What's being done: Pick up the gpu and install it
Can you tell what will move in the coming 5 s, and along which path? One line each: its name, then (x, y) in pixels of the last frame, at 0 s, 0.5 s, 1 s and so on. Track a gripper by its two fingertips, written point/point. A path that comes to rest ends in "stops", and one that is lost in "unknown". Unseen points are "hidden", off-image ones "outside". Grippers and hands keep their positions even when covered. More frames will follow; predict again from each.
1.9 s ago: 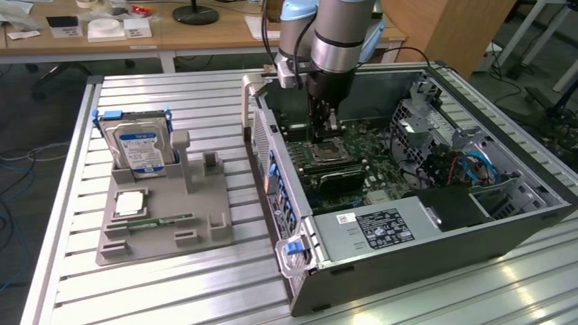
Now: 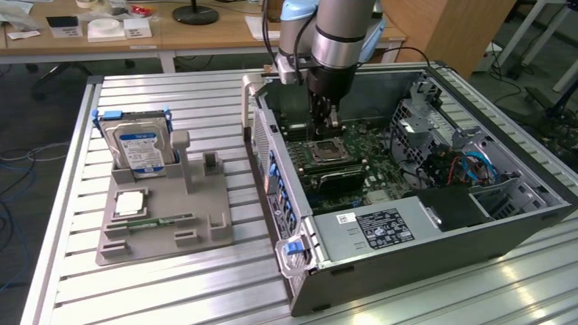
gripper: (316, 139)/(316, 139) (317, 135)/(317, 136) (317, 133)/(317, 133) (318, 133)/(318, 133) (319, 135)/(319, 135) (321, 137)/(321, 137) (323, 140)/(323, 140) (325, 144)/(325, 144) (327, 147)/(327, 147) (329, 151)/(329, 151) (331, 154)/(331, 154)

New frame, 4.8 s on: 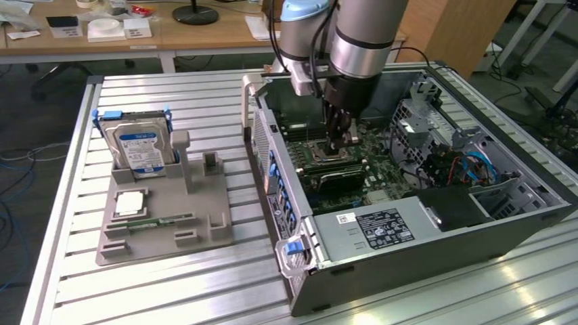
gripper: (330, 153)/(330, 153) (331, 156)/(331, 156) (333, 159)/(333, 159) (335, 163)/(335, 163) (336, 164)/(336, 164) stops

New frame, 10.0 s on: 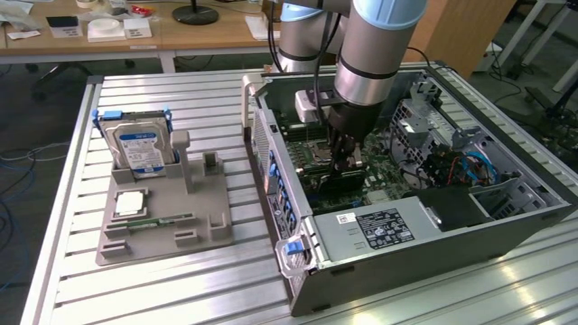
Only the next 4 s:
gripper: (334, 173)/(334, 173) (334, 173)/(334, 173) (334, 173)/(334, 173) (334, 173)/(334, 173) (334, 173)/(334, 173) (335, 170)/(335, 170) (336, 165)/(337, 165) (338, 159)/(339, 159) (340, 153)/(340, 154)

